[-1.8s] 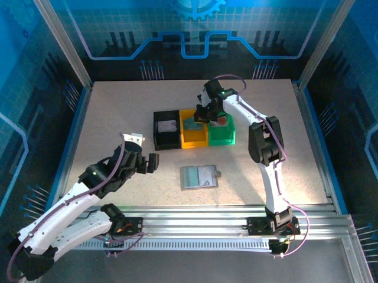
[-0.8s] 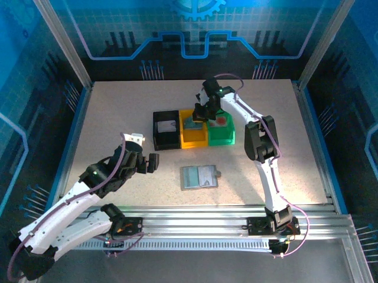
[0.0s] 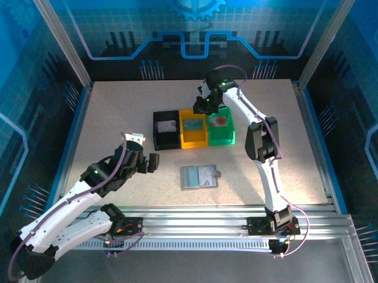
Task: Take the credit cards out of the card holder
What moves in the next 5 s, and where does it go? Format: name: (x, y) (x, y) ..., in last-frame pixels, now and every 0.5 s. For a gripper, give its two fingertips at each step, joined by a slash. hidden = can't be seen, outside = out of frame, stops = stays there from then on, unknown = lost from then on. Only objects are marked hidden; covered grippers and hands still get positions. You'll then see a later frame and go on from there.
robot's left gripper: (131, 152)/(154, 156) (138, 156)/(160, 161) (159, 166)/(180, 169) (183, 177)/(202, 176) (188, 178)/(203, 176) (192, 179)/(204, 177) (196, 179)/(203, 177) (196, 179)/(202, 178) (196, 179)/(200, 178) (196, 179)/(199, 178) (196, 177)/(196, 177)
robot's right gripper: (195, 114)/(198, 114) (202, 122)/(207, 122) (217, 167)/(220, 167) (216, 170)/(218, 170) (216, 173)/(217, 173) (215, 174)/(216, 174) (215, 174)/(216, 174) (215, 174)/(216, 174) (214, 174)/(215, 174) (213, 173)/(214, 173) (212, 172)/(212, 172)

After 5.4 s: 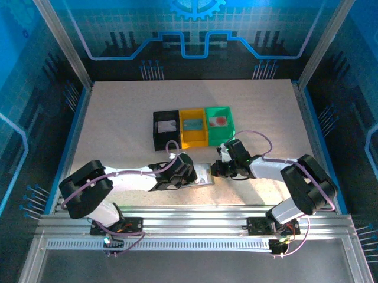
white credit card: (200, 175) (197, 175) (195, 174) (196, 172) (197, 170) (198, 169) (199, 169) (200, 170) (197, 175) (192, 184) (189, 189)
robot's left gripper: (194, 176)/(194, 176) (191, 176)/(191, 176) (188, 176)/(188, 176) (188, 174)/(188, 174) (190, 171)/(190, 171) (193, 172)/(193, 172) (193, 172)/(193, 172) (192, 172)/(192, 172) (166, 157)/(177, 156) (176, 175)/(186, 177) (180, 181)/(185, 183)
robot's right gripper: (211, 172)/(211, 172) (211, 172)/(211, 172) (212, 174)/(213, 174) (212, 175)/(216, 175) (202, 172)/(209, 172) (199, 172)/(204, 171) (202, 171)/(204, 170) (202, 170)/(202, 170) (203, 175)/(203, 175) (195, 185)/(195, 185) (192, 189)/(192, 189)

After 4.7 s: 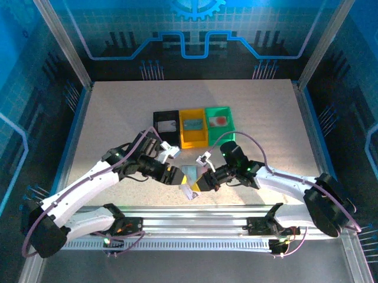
white credit card: (189, 188) (189, 190) (188, 192) (187, 193) (187, 195) (185, 181) (184, 171) (183, 169) stops
robot's left gripper: (178, 179)/(185, 181) (178, 181)/(184, 183) (176, 179)/(182, 182) (183, 187)/(185, 188) (184, 188)/(184, 188) (179, 176)/(179, 176) (179, 167)/(179, 167) (176, 166)/(176, 166) (177, 165)/(177, 165) (176, 165)/(176, 165) (172, 168)/(177, 167)
robot's right gripper: (193, 188)/(193, 188) (192, 190)/(192, 190) (191, 191)/(191, 191) (191, 194)/(191, 194) (191, 194)/(191, 193) (199, 175)/(201, 172) (192, 177)/(193, 173) (194, 174)/(197, 170) (192, 175)/(193, 173) (192, 172)/(193, 171) (192, 171)/(192, 171)

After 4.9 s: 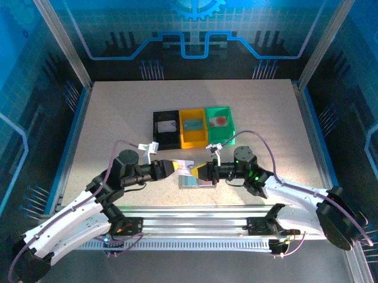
white credit card: (183, 167) (179, 155) (175, 143) (171, 133) (168, 124) (168, 124) (167, 124) (167, 124) (167, 124) (168, 124) (171, 125)
robot's left gripper: (174, 166)/(177, 165) (154, 155)/(166, 155) (126, 153)/(149, 153) (116, 153)/(140, 152) (114, 152)/(137, 150) stops
robot's right gripper: (192, 171)/(192, 171) (194, 168)/(194, 168) (187, 149)/(187, 149) (176, 133)/(176, 133) (171, 126)/(171, 126) (170, 123)/(170, 123) (168, 125)/(168, 125) (167, 123)/(167, 123) (167, 124)/(167, 124) (167, 123)/(169, 123) (168, 123)/(171, 123)

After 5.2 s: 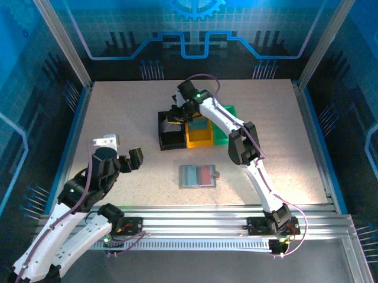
robot's left gripper: (114, 152)/(137, 149) (114, 152)/(137, 149) (116, 152)/(139, 150) (129, 156)/(151, 156) (145, 162)/(166, 163) (158, 168)/(178, 166) (166, 173)/(185, 169) (175, 177)/(194, 172) (180, 182)/(199, 177) stops
robot's right gripper: (169, 122)/(172, 122) (170, 116)/(175, 117) (178, 105)/(184, 105) (204, 149)/(211, 148) (208, 172)/(213, 171) (208, 173)/(209, 173) stops

